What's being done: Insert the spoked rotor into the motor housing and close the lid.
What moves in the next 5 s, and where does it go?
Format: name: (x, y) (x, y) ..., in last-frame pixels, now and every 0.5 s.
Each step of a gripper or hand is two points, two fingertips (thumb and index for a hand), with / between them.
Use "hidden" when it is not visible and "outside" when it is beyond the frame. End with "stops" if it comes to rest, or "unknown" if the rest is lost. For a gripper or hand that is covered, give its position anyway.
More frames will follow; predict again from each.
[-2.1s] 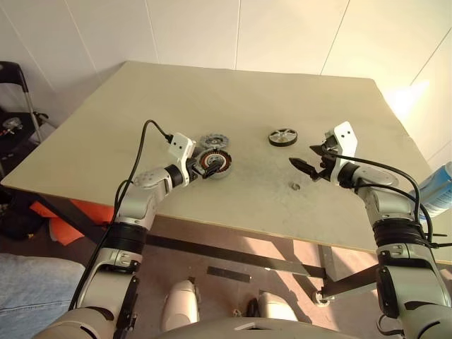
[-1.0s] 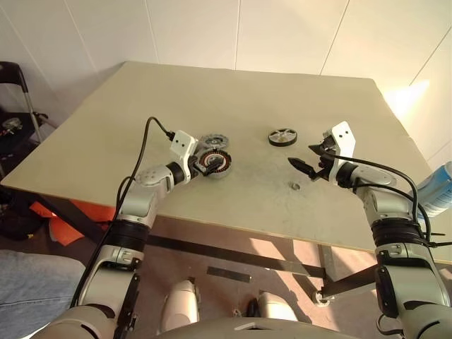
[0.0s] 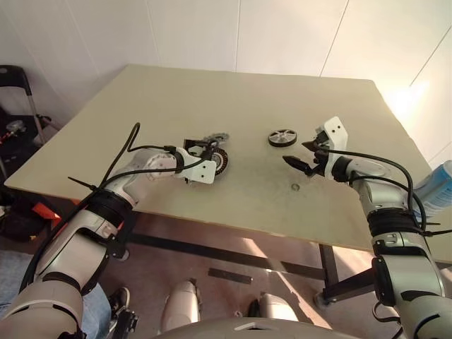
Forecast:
motor housing with copper coils: (212, 162) (204, 166) (200, 162) (203, 165) (205, 166) (206, 166) (209, 166) (216, 163) (218, 159) (211, 159) (207, 159)
gray motor lid: (215, 139) (180, 152) (170, 160) (178, 155) (181, 155) (183, 155) (185, 155) (192, 154) (192, 150) (185, 148) (183, 147)
spoked rotor: (282, 138) (280, 139) (280, 139) (281, 139) (283, 139) (284, 140) (285, 141) (292, 140) (296, 136) (289, 134) (284, 133)
small metal bearing: (295, 187) (293, 187) (293, 187) (294, 187) (296, 187) (296, 188) (298, 188) (304, 186) (308, 184) (304, 182) hidden
left gripper: (214, 143)/(209, 174) (208, 160)/(208, 189) (207, 170)/(215, 199) (194, 167)/(215, 185) (188, 163)/(211, 176) (189, 163)/(211, 175) (194, 160)/(216, 171) (205, 153)/(228, 162) (208, 138)/(231, 146) (199, 134)/(221, 144) (194, 144)/(214, 157)
right gripper: (302, 143)/(282, 157) (299, 145)/(280, 158) (295, 146)/(276, 159) (295, 150)/(276, 163) (295, 151)/(276, 163) (295, 150)/(276, 163) (295, 149)/(275, 162) (295, 147)/(275, 160) (274, 147)/(258, 164) (238, 151)/(228, 175) (221, 155)/(213, 178)
hand on the left: outside outside outside outside outside outside (4, 147)/(15, 169) (4, 126)/(27, 151) (1, 123)/(24, 146) outside outside

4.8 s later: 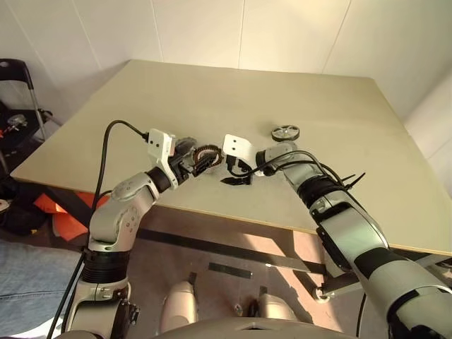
motor housing with copper coils: (208, 158) (206, 159) (205, 160) (210, 155) (215, 155) (230, 153) (247, 151) (255, 156) (259, 160) stops
gray motor lid: (184, 147) (182, 147) (182, 147) (192, 140) (202, 138) (217, 137) (232, 135) (239, 141) (241, 144) (237, 145) (235, 145)
left gripper: (195, 142)/(216, 153) (194, 148)/(212, 162) (194, 153)/(213, 165) (194, 153)/(213, 165) (196, 154)/(215, 166) (198, 152)/(220, 163) (201, 151)/(225, 160) (203, 153)/(226, 162) (204, 154)/(227, 164) (206, 156)/(228, 165) (210, 157)/(232, 167)
right gripper: (229, 155)/(220, 181) (210, 154)/(201, 175) (204, 156)/(197, 174) (206, 157)/(202, 166) (212, 157)/(207, 166) (232, 155)/(227, 164) (253, 153)/(249, 163) (262, 157)/(257, 173) (273, 162)/(266, 181) (305, 168)/(295, 180) (315, 173)/(302, 181)
hand on the left: outside outside outside outside outside outside (1, 113)/(11, 127) (1, 125)/(8, 135) (2, 135)/(8, 143) (5, 154)/(22, 172) (4, 160)/(22, 182)

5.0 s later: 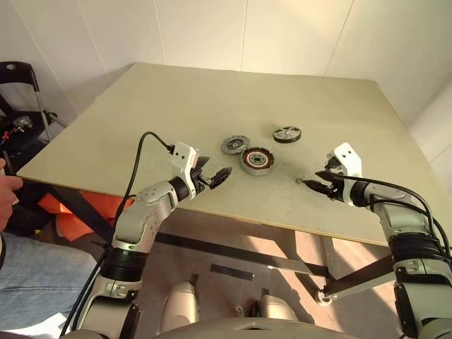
small metal bearing: (299, 181) (300, 181) (301, 181) (275, 153) (259, 158) stops
white VR controller: (1, 173) (6, 180) (5, 174) hidden hidden hidden hidden hidden hidden hidden (4, 110)
right gripper: (315, 173)/(302, 181) (309, 176)/(298, 183) (302, 178)/(298, 182) (274, 151)/(273, 155) (259, 155)/(257, 160) (257, 156)/(254, 160) (256, 156)/(254, 160) (262, 153)/(253, 162) (260, 151)/(257, 155) (256, 154)/(254, 157) (265, 132)/(264, 135)
hand on the left: (4, 160)/(22, 182) (14, 167)/(29, 189) (11, 161)/(28, 183) outside outside (1, 131)/(8, 138) outside (1, 135)/(5, 141) (1, 130)/(7, 135) (2, 134)/(14, 142) (8, 103)/(27, 124)

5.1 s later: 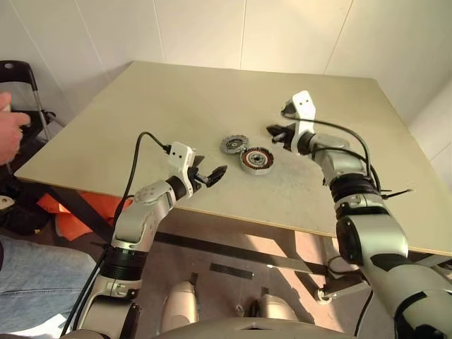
white VR controller: (4, 110) (31, 105) (51, 118) (66, 120) (78, 110) (87, 100) (91, 102) (73, 94) (88, 110) (88, 110) (83, 110)
right gripper: (268, 126)/(266, 129) (305, 125)/(302, 128) (292, 129)/(290, 133) (287, 130)/(284, 136) (292, 129)/(289, 135) (295, 126)/(291, 134) (290, 124)/(286, 132) (292, 124)/(289, 131) (300, 126)/(297, 132) (297, 127)/(293, 134) (295, 129)/(292, 135)
hand on the left: (10, 95)/(30, 119) (68, 108)/(70, 124) (90, 121)/(85, 132) (100, 125)/(95, 133) (113, 117)/(106, 125) (119, 107)/(112, 116) (123, 109)/(116, 118) (110, 100)/(104, 110) (123, 117)/(117, 126) (123, 114)/(117, 124) (113, 109)/(114, 122)
hand on the right: outside outside outside outside outside outside outside (449, 160)/(442, 162) (414, 111)/(405, 112) (301, 124)/(295, 121) (348, 130)/(342, 126)

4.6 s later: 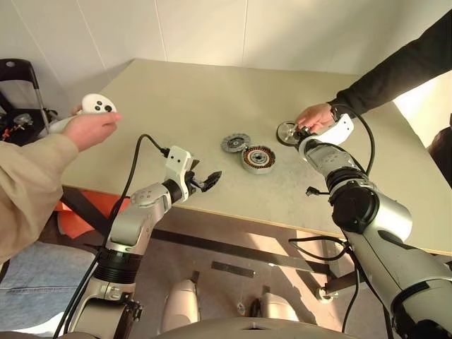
spoked rotor: (289, 134) (290, 136) (290, 138) (290, 138) (291, 138) (292, 137) (281, 143) (269, 150) (263, 154) stops
white VR controller: (86, 112) (83, 109) (79, 107) (90, 115) (96, 123) (90, 119) hidden hidden hidden hidden hidden
right gripper: (297, 129)/(293, 135) (295, 130)/(291, 135) (292, 131)/(290, 136) (291, 133)/(288, 139) (292, 137)/(289, 143) (292, 137)/(289, 143) (284, 143)/(281, 149) (276, 150)/(274, 155) (273, 154)/(270, 160) (276, 154)/(269, 163) (274, 151)/(266, 160)
hand on the left: (121, 116)/(116, 126) (111, 107)/(113, 121) (102, 99)/(110, 116) (100, 102)/(114, 119) (105, 111)/(118, 128) (97, 107)/(112, 125) outside outside outside (1, 131)/(4, 136) outside
hand on the right: (299, 126)/(295, 122) (361, 131)/(353, 127) (422, 136)/(411, 132) outside outside outside outside outside outside outside outside

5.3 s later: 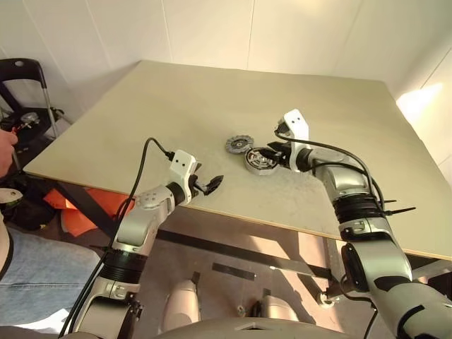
gray motor lid: (239, 145) (240, 145) (237, 144) (236, 144) (234, 144) (235, 144) (235, 144) (238, 142) (238, 142) (269, 126) (262, 140)
left gripper: (202, 164)/(224, 175) (201, 164)/(222, 175) (201, 165)/(223, 177) (198, 169)/(220, 179) (198, 169)/(220, 179) (198, 169)/(220, 179) (198, 169)/(220, 179) (197, 171)/(218, 182) stops
right gripper: (267, 144)/(258, 151) (266, 150)/(257, 157) (280, 162)/(276, 180) (272, 153)/(270, 169) (266, 156)/(265, 172) (268, 151)/(267, 167) (267, 153)/(266, 167) (268, 156)/(267, 167) (265, 157)/(265, 169) (267, 155)/(267, 166) (266, 163)/(261, 172)
hand on the left: (2, 130)/(17, 138) (4, 124)/(17, 132) outside (2, 81)/(11, 113) (2, 81)/(12, 112) outside (1, 100)/(4, 113) (1, 98)/(5, 112) (1, 105)/(4, 119) (4, 90)/(13, 124) outside

